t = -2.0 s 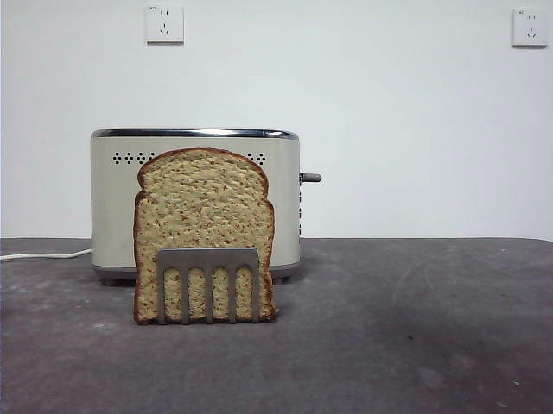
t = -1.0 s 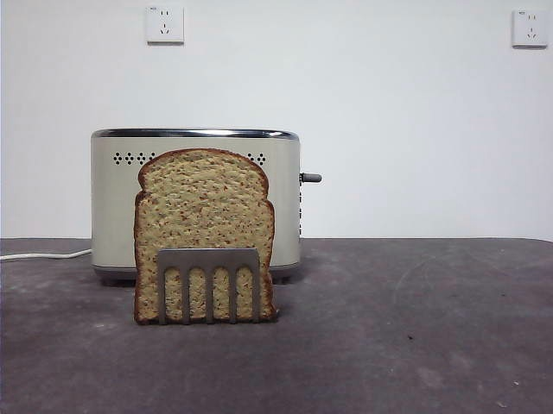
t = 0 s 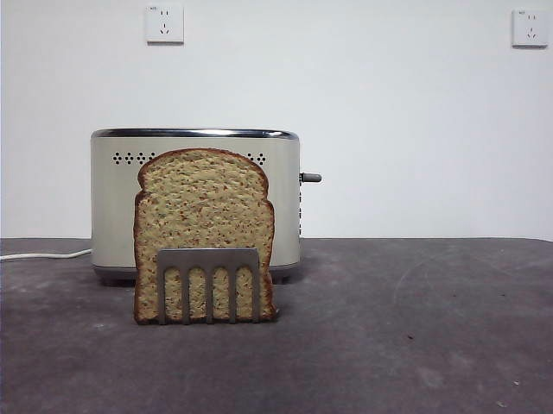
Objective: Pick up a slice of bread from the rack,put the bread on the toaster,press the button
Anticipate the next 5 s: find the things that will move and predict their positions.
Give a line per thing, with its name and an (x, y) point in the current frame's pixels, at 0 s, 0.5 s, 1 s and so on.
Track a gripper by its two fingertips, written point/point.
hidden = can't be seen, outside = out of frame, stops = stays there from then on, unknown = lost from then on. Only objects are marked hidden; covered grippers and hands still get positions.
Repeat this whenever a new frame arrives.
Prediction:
slice of bread: (204, 236) (204, 236) (204, 236) (204, 236) (208, 216) (210, 125) (194, 29) (188, 61) (195, 100) (196, 132) (196, 148)
left gripper: outside outside (215, 138)/(213, 135) (215, 173)/(212, 168) (217, 161)/(215, 158) (223, 120)/(220, 118) outside (188, 18)/(186, 18) (199, 58)/(194, 59) (204, 66)/(190, 67) (171, 32)/(162, 34)
right gripper: outside outside outside outside outside outside outside outside outside (455, 17)/(453, 16) (402, 56)/(400, 55)

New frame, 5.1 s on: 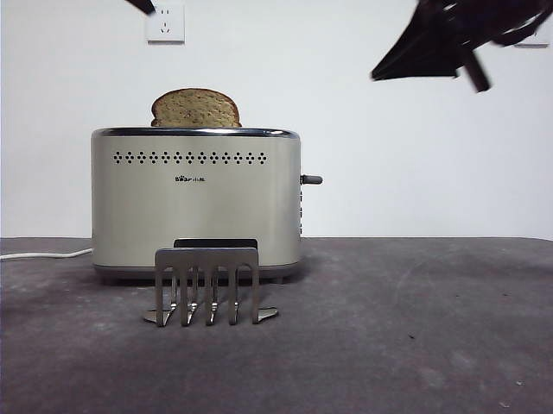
slice of bread: (196, 148) (196, 148) (196, 148) (197, 166) (197, 180) (196, 181) (196, 174) (195, 145) stops
gray toaster lever: (312, 180) (312, 180) (312, 180) (312, 200) (312, 215) (312, 216) (312, 208) (311, 178) stops
right gripper: (373, 78)/(372, 76) (337, 118)/(335, 116) (309, 163)/(308, 162) (305, 193)/(304, 191) (306, 208)/(304, 206) (305, 209)/(304, 208) (315, 177)/(313, 175) (347, 57)/(346, 55) outside outside outside

